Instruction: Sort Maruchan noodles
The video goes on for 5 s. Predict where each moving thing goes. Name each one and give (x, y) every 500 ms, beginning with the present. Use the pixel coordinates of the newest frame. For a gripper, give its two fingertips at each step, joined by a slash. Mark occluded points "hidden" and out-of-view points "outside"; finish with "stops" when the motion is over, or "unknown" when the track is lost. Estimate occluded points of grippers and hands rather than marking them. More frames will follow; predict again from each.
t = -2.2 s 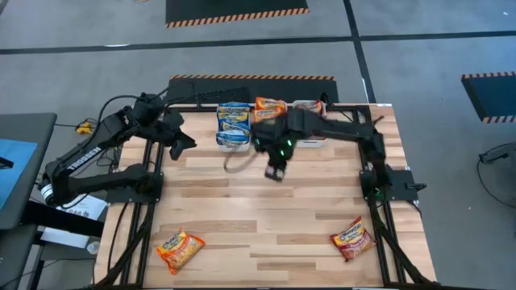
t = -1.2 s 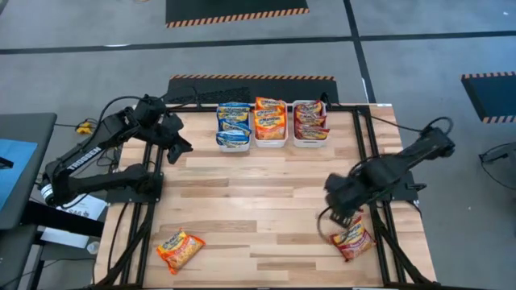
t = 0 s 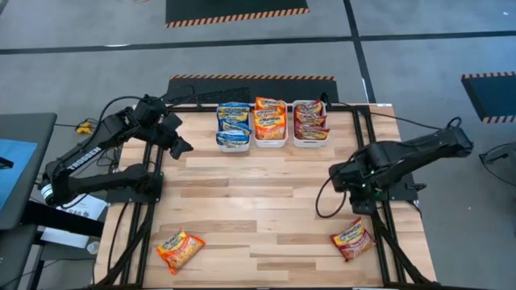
dark red noodle packet: (352, 239) (352, 239) (353, 239) (356, 240) (356, 238) (340, 218) (319, 167) (301, 114) (308, 111) (313, 119) (313, 122)
robot's left gripper: (191, 146)/(193, 148) (190, 144)/(193, 146) (190, 143)/(192, 144) (189, 141)/(192, 143) (189, 141)/(191, 143) (189, 141)/(191, 143) (189, 141)/(191, 143) (189, 131)/(192, 133) (193, 118)/(195, 120) stops
robot's right gripper: (353, 209)/(352, 200) (352, 223)/(350, 214) (351, 234)/(348, 224) (355, 237)/(352, 228) (354, 234)/(354, 233) (342, 216)/(341, 216) (312, 172)/(312, 171) (309, 106)/(309, 106) (311, 105)/(311, 105) (317, 114)/(317, 113) (310, 123)/(311, 123)

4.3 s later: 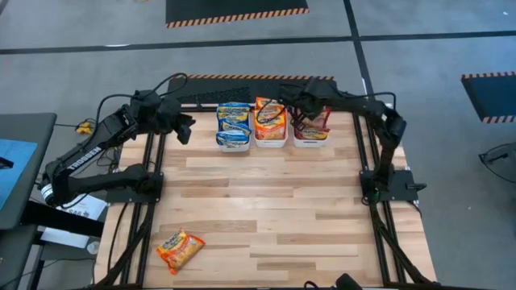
robot's right gripper: (315, 111)/(315, 110) (310, 120)/(311, 119) (319, 127)/(319, 127) (310, 129)/(310, 128) (311, 127)/(311, 127) (311, 130)/(316, 125) (299, 117)/(303, 112) (298, 124)/(302, 119) (302, 133)/(306, 129) (300, 129)/(304, 125) (297, 123)/(301, 119)

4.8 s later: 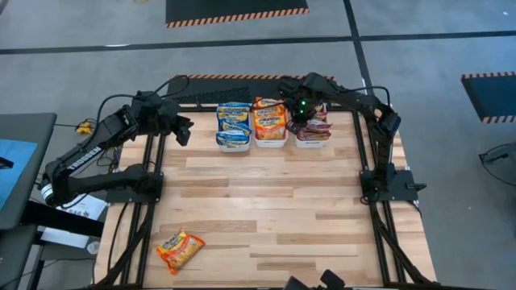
orange noodle packet: (180, 251) (180, 251) (180, 251) (180, 251) (180, 251) (182, 253) (187, 260) (192, 267) (206, 257) (228, 224) (236, 207)
robot's left gripper: (191, 120)/(193, 123) (188, 130)/(191, 133) (190, 162)/(193, 165) (176, 200)/(180, 203) (174, 219)/(178, 222) (176, 232)/(181, 236) (183, 250)/(187, 254) (194, 265)/(194, 265) (213, 247)/(213, 247) (231, 208)/(231, 208) (241, 189)/(241, 189)
robot's right gripper: (301, 127)/(305, 123) (297, 119)/(301, 114) (302, 114)/(307, 108) (302, 119)/(305, 113) (301, 122)/(303, 115) (301, 122)/(303, 115) (301, 122)/(303, 115) (301, 122)/(303, 115) (301, 122)/(303, 115) (299, 125)/(302, 118) (294, 146)/(296, 139)

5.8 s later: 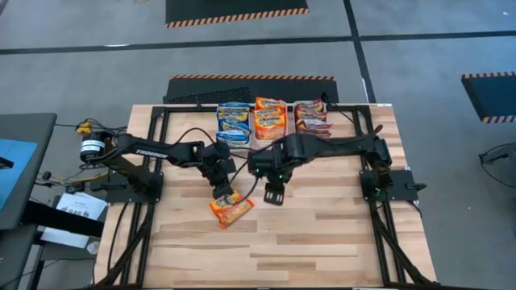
orange noodle packet: (231, 209) (231, 208) (231, 206) (232, 206) (232, 206) (232, 206) (233, 205) (237, 199) (249, 169) (261, 139) (268, 119)
robot's left gripper: (234, 193)/(234, 193) (233, 193)/(233, 193) (234, 190)/(234, 190) (235, 191)/(235, 191) (235, 191)/(235, 191) (237, 193)/(237, 193) (238, 192)/(238, 192) (240, 190)/(240, 190) (242, 179)/(242, 179) (234, 149)/(234, 149) (231, 135)/(231, 135)
robot's right gripper: (272, 192)/(274, 181) (286, 188)/(290, 181) (295, 171)/(298, 165) (282, 187)/(284, 181) (259, 197)/(259, 192) (246, 199)/(245, 191) (238, 199)/(237, 190) (239, 199)/(239, 195) (244, 198)/(244, 198) (263, 164)/(263, 164) (279, 122)/(279, 122)

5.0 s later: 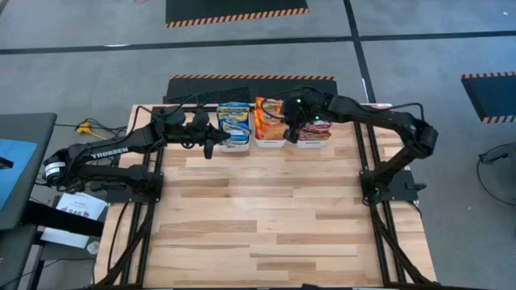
orange noodle packet: (268, 119) (265, 123) (268, 126) (269, 128) stops
robot's left gripper: (231, 135)/(231, 135) (230, 132)/(230, 132) (229, 134)/(229, 134) (229, 135)/(229, 135) (216, 143)/(216, 143) (195, 159)/(195, 159) (200, 165)/(200, 165) (203, 165)/(203, 165) stops
robot's right gripper: (279, 122)/(279, 122) (270, 126)/(270, 126) (276, 134)/(276, 133) (277, 136)/(279, 132) (276, 134)/(280, 127) (269, 149)/(273, 143) (269, 166)/(272, 159) (286, 141)/(291, 133) (362, 119)/(367, 112) (338, 155)/(340, 146) (334, 160)/(336, 151)

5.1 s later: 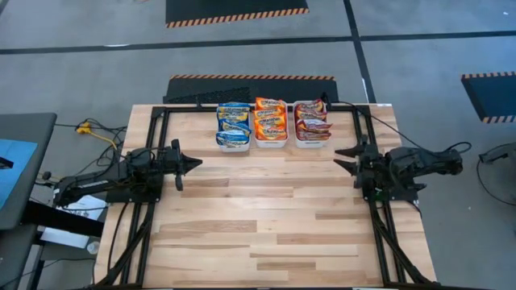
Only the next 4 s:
robot's right gripper: (334, 160)/(335, 151) (328, 172)/(328, 163) (327, 186)/(325, 177) stops

